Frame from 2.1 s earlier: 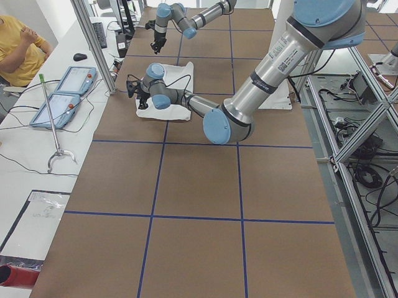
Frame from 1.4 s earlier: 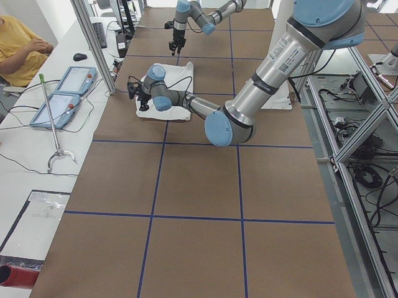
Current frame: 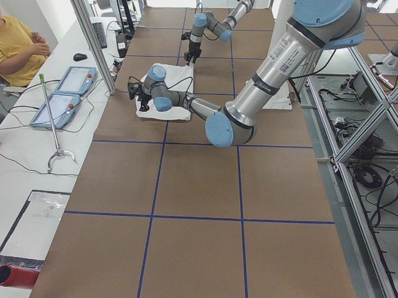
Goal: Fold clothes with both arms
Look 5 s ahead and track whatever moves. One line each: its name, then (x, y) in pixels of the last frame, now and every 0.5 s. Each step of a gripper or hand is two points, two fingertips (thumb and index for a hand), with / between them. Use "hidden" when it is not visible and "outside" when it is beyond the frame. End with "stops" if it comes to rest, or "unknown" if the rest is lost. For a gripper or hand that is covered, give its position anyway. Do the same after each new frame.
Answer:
white garment: (167, 92) (167, 92) (186, 85) (208, 77) (216, 74) (216, 74) (216, 74) (213, 76) (208, 79) (193, 86) (184, 90)
human hand on the right: (37, 34)/(32, 34) (33, 29)/(28, 25) (34, 33)/(29, 32) (36, 38)/(30, 40) (38, 41)/(32, 45) (40, 43)/(35, 47) (42, 43)/(37, 48) (44, 43)/(39, 47) (47, 42)/(42, 45) (48, 41)/(42, 43) (47, 40)/(42, 42)
robot's left gripper: (141, 110)/(139, 101) (141, 109)/(139, 100) (142, 106)/(141, 97) (162, 98)/(160, 89) (195, 95)/(191, 86) (217, 99)/(211, 89) (216, 101)/(211, 93) (211, 101)/(209, 97) (191, 100)/(191, 100) (155, 98)/(155, 98) (146, 96)/(145, 95)
robot's right gripper: (188, 66)/(194, 64) (190, 66)/(191, 65) (213, 59)/(214, 59) (250, 59)/(250, 59) (247, 59)/(252, 55) (210, 46)/(219, 45) (199, 42)/(209, 41) (197, 41)/(207, 40) (196, 42)/(205, 41) (196, 43)/(205, 42) (199, 54)/(207, 52)

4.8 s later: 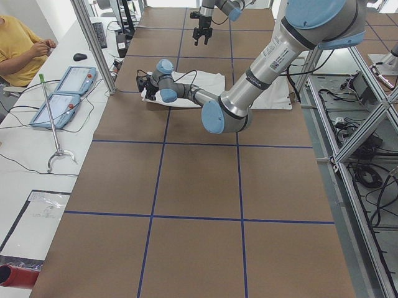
human hand on the right: (48, 40)/(42, 42) (47, 40)/(41, 42) (46, 40)/(40, 42) (45, 39)/(39, 42) (43, 39)/(38, 43) (41, 38)/(36, 42) (39, 37)/(34, 41) (40, 38)/(35, 41) stops
robot's left gripper: (147, 98)/(147, 97) (148, 97)/(147, 89) (150, 97)/(149, 88) (151, 97)/(150, 88) (152, 97)/(150, 88) (152, 97)/(150, 88) stops
robot's right gripper: (197, 47)/(206, 46) (203, 62)/(211, 60) (211, 75)/(217, 71) (208, 80)/(213, 76) (209, 83)/(213, 78) (218, 79)/(222, 74) (226, 74)/(229, 70) (224, 71)/(229, 68) (220, 74)/(229, 73) (216, 77)/(225, 75) (213, 79)/(222, 77)

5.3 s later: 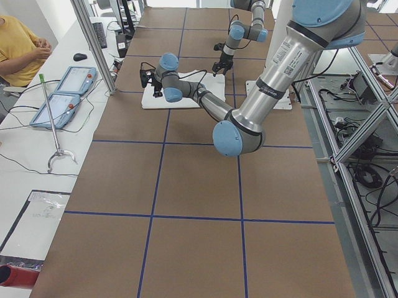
robot's left gripper: (154, 96)/(153, 86) (155, 96)/(153, 86) (155, 96)/(153, 86) (154, 96)/(153, 86) (155, 97)/(153, 87) (158, 95)/(156, 85) (190, 98)/(187, 89) (213, 105)/(209, 97) (222, 105)/(219, 99) (224, 106)/(221, 100) (223, 102)/(223, 101)

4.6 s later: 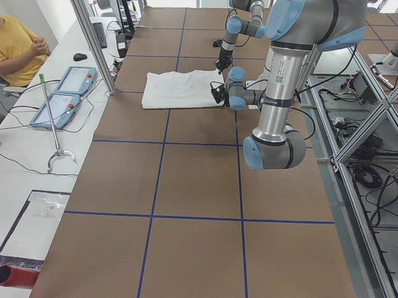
white garment: (184, 90) (189, 88) (193, 87) (198, 85) (194, 85) (188, 85) (183, 86) (181, 85) stops
robot's left gripper: (224, 106)/(221, 101) (224, 100)/(224, 100) (229, 97)/(229, 96) (233, 89)/(233, 89) (215, 78)/(215, 78) (189, 81)/(189, 80) (170, 88)/(170, 87) (151, 101)/(148, 92) (150, 107)/(149, 98) (148, 124)/(151, 115) (138, 148)/(145, 139)
robot's right gripper: (220, 75)/(220, 75) (220, 74)/(220, 74) (228, 68)/(229, 68) (235, 62)/(236, 62) (220, 56)/(220, 56) (196, 59)/(197, 59) (178, 65)/(178, 65) (159, 64)/(163, 63) (152, 50)/(159, 46) (158, 30)/(162, 25) (171, 10)/(172, 5)

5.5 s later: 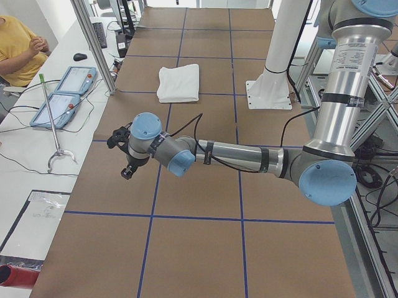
human hand on the left: (36, 39)/(42, 41) (37, 40)/(44, 42) (38, 42)/(45, 44) (39, 43)/(46, 45) (39, 43)/(46, 45) (39, 43)/(46, 46) stops
robot's left gripper: (129, 177)/(138, 166) (129, 183)/(139, 171) (133, 184)/(143, 169) (137, 182)/(150, 164) (143, 187)/(154, 169) (144, 190)/(155, 171) (144, 190)/(155, 171) (143, 189)/(154, 170) (142, 190)/(154, 172) (143, 191)/(154, 173) (143, 196)/(153, 176)
robot's right gripper: (179, 6)/(180, 1) (181, 5)/outside (184, 5)/(184, 0) (191, 7)/(190, 1) (193, 11)/(192, 5) (193, 11)/(192, 6) (192, 12)/(191, 6) (193, 13)/(192, 7) stops

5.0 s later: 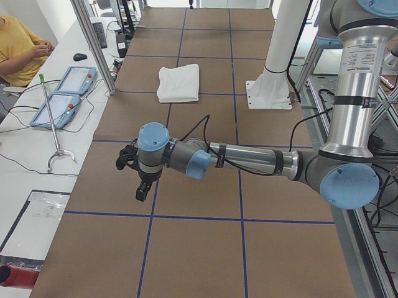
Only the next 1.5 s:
robot's left gripper: (143, 197)/(153, 177) (144, 210)/(152, 189) (142, 214)/(150, 192) (145, 216)/(152, 194)

